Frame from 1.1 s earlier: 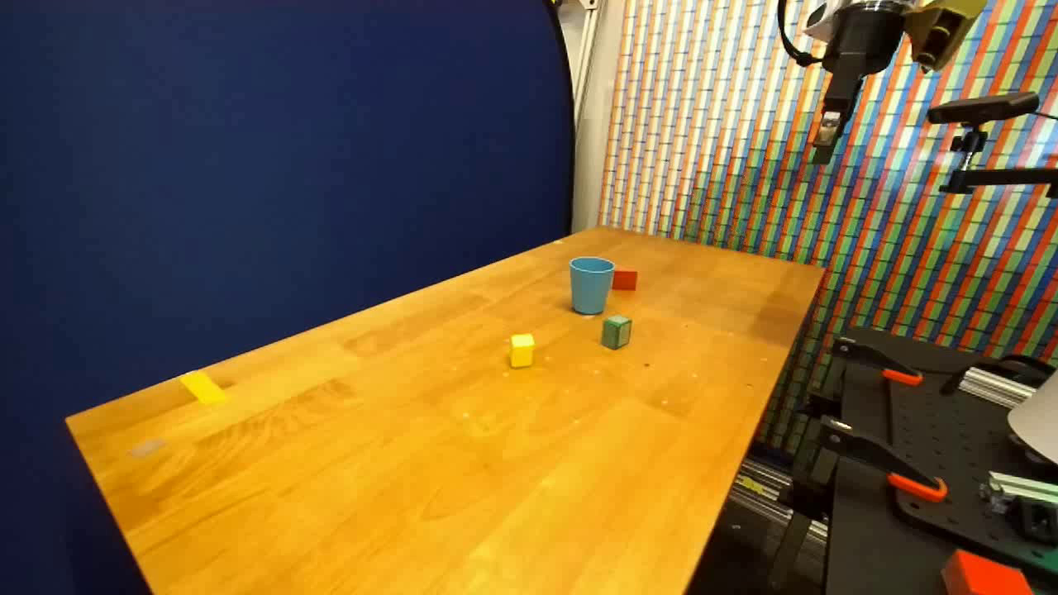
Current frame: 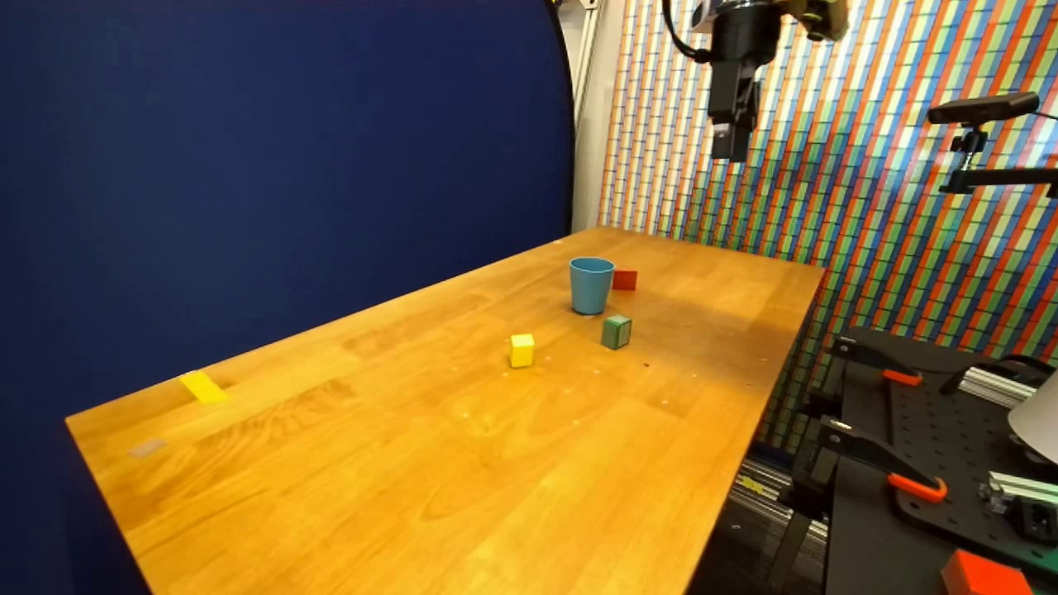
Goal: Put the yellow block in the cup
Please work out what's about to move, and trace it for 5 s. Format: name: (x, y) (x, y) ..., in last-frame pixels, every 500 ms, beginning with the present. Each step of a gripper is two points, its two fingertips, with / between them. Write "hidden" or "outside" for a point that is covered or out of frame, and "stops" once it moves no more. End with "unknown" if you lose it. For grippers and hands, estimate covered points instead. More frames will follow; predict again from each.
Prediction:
yellow block: (522, 350) (522, 350) (522, 350) (521, 347) (520, 341) (518, 335) (534, 248) (565, 221) hidden hidden hidden
gripper: (739, 162)/(724, 160) (640, 210)/(624, 220) (561, 267)/(537, 280) (536, 324)/(505, 340) (531, 353)/(500, 371) (525, 350)/(506, 360) (544, 252)/(524, 257) (578, 227)/(557, 229) (596, 246)/(573, 248) (599, 248)/(569, 249) (605, 221)/(561, 222)

